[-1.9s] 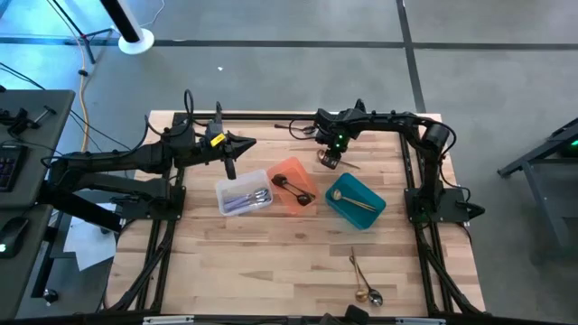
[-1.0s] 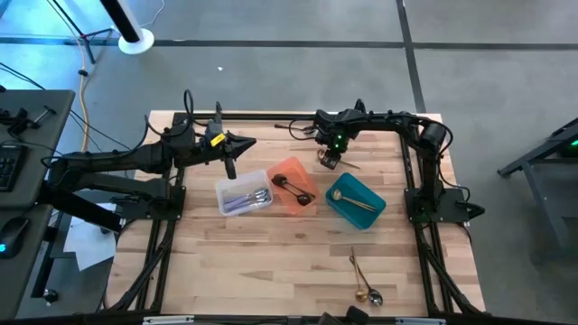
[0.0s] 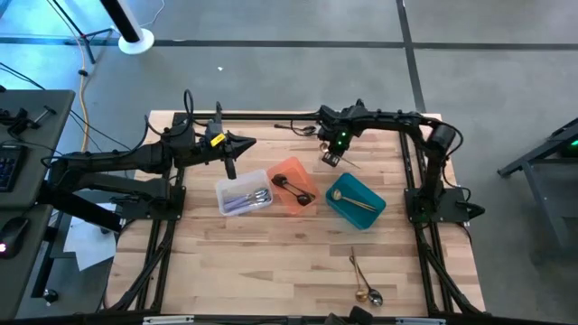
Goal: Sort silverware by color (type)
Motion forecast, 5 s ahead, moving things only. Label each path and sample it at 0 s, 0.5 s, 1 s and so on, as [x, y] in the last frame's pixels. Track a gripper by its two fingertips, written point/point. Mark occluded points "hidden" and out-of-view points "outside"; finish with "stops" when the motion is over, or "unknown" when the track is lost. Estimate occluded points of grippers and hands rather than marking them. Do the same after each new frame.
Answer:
gold spoon: [338, 155] [337, 151] [335, 140] [333, 133] [331, 143] [329, 150] [329, 154] [343, 183] [357, 197] stops
robot's right gripper: [334, 155]/[334, 155] [333, 151]/[333, 151] [335, 138]/[335, 138] [329, 130]/[329, 130] [328, 139]/[328, 139] [326, 151]/[326, 151] [326, 152]/[326, 152] [339, 180]/[339, 180] [355, 196]/[355, 196] [350, 201]/[350, 201] [356, 197]/[356, 197]

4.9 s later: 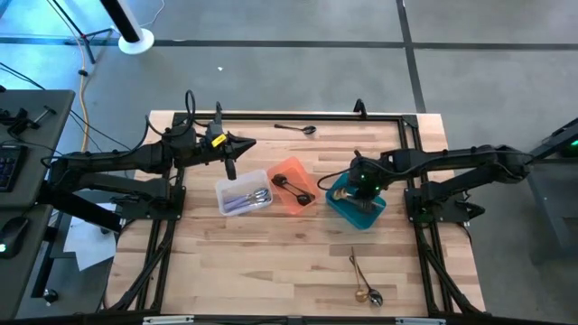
robot's right gripper: [355, 197]/[355, 197] [353, 201]/[353, 201] [350, 203]/[350, 203] [353, 206]/[353, 206] [352, 207]/[352, 206] [354, 210]/[354, 206] [357, 212]/[356, 205] [358, 203]/[358, 196] [329, 160]/[330, 152] [324, 156]/[325, 148] [324, 156]/[325, 148]

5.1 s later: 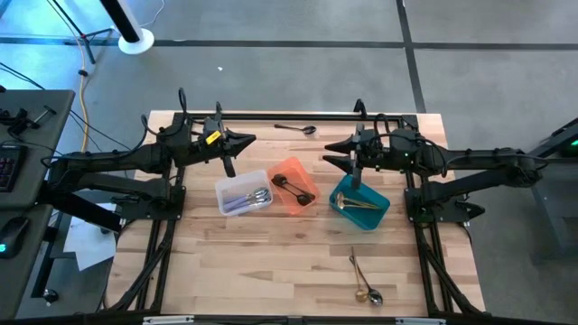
robot's right gripper: [324, 156]/[325, 148] [321, 149]/[323, 143] [311, 108]/[315, 106] [318, 124]/[325, 124] [314, 132]/[321, 133] [312, 131]/[318, 133] [310, 129]/[317, 132] [309, 129]/[315, 131] [312, 131]/[312, 131] [312, 131]/[312, 131] [309, 119]/[310, 119]

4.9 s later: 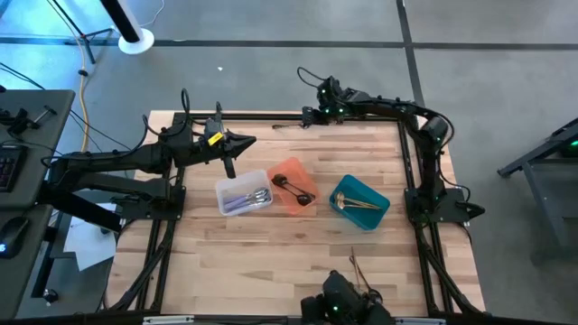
black spoon: [293, 125] [306, 111] [320, 111] [326, 116] [324, 120] [317, 130] [307, 146] [305, 152] [302, 160] stops
robot's left gripper: [256, 139]/[256, 139] [256, 139]/[256, 139] [256, 138]/[256, 138] [256, 138]/[256, 138] [256, 138]/[256, 138] [255, 133]/[256, 136] [254, 130]/[256, 136] [255, 132]/[257, 138] [283, 153]/[284, 160] [301, 165]/[302, 172] [300, 167]/[301, 173]
robot's right gripper: [309, 124]/[309, 124] [320, 108]/[320, 108] [343, 115]/[343, 115] [351, 116]/[351, 116] [352, 118]/[352, 118] [344, 125]/[344, 125] [331, 140]/[331, 140] [325, 143]/[325, 143] [321, 150]/[321, 150] stops

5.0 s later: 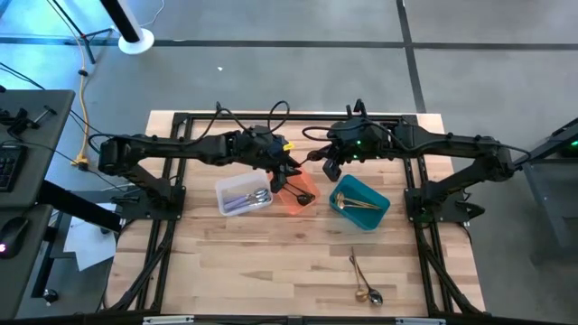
black spoon: [301, 163] [301, 164] [300, 165] [289, 161] [293, 155] [295, 174] [296, 189] [294, 189] stops
robot's left gripper: [300, 167]/[301, 173] [301, 168]/[301, 169] [299, 167]/[299, 167] [287, 163]/[287, 163] [292, 153]/[292, 153] [293, 172]/[293, 172] [293, 186]/[293, 186] stops
robot's right gripper: [319, 153]/[319, 153] [319, 153]/[319, 153] [318, 157]/[319, 154] [335, 153]/[342, 142] [350, 142]/[359, 131] [350, 142]/[359, 131] [351, 139]/[360, 129] [349, 141]/[359, 130] stops

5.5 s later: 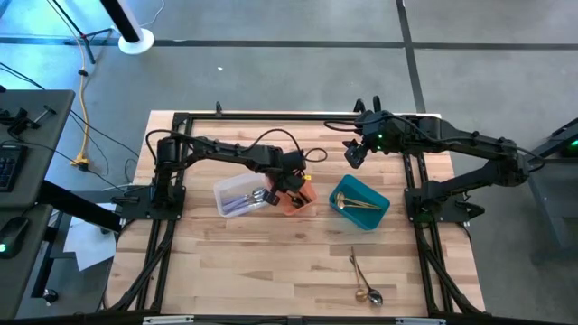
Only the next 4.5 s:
robot's left gripper: [290, 189]/[290, 189] [291, 187]/[289, 190] [292, 184]/[288, 191] [287, 174]/[285, 180] [281, 144]/[281, 151] [254, 109]/[253, 119] [244, 121]/[244, 129] [249, 127]/[249, 135] [249, 128]/[249, 135] [250, 132]/[250, 139]
robot's right gripper: [345, 142]/[354, 132] [345, 142]/[354, 132] [345, 142]/[354, 132] [344, 142]/[354, 132] [345, 142]/[354, 132] [339, 143]/[347, 132] [332, 141]/[339, 129] [335, 153]/[341, 140] stops

